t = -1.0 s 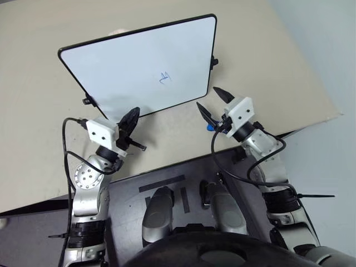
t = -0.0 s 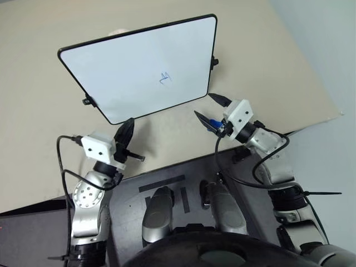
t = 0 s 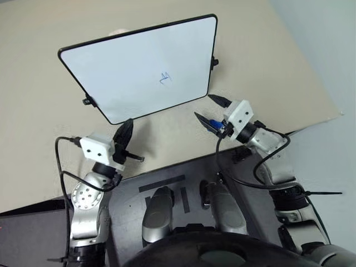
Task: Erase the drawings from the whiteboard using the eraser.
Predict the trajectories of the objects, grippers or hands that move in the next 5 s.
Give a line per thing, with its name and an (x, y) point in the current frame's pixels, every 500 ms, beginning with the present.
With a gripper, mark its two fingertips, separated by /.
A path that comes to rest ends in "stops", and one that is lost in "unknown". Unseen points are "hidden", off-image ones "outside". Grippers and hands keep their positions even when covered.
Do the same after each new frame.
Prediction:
blue bone-shaped eraser: (220, 127) (220, 127) (220, 127) (220, 121) (219, 120) (177, 79) (174, 86) (165, 63) (161, 92) (162, 68) (204, 98)
left gripper: (131, 118)/(133, 120) (139, 120)/(141, 121) (144, 121)/(146, 122) (145, 122)/(147, 123) (146, 119)/(148, 121) (146, 114)/(149, 116) (146, 110)/(148, 112) (147, 107)/(149, 109) (151, 105)/(153, 106) (151, 105)/(153, 107) (147, 109)/(150, 110)
right gripper: (194, 112)/(207, 95) (214, 145)/(221, 125) (215, 144)/(221, 125) (215, 137)/(221, 119) (216, 123)/(220, 120) (178, 86)/(179, 80) (174, 90)/(174, 85) (166, 68)/(165, 62) (162, 96)/(162, 91) (164, 73)/(163, 68) (202, 104)/(205, 100)

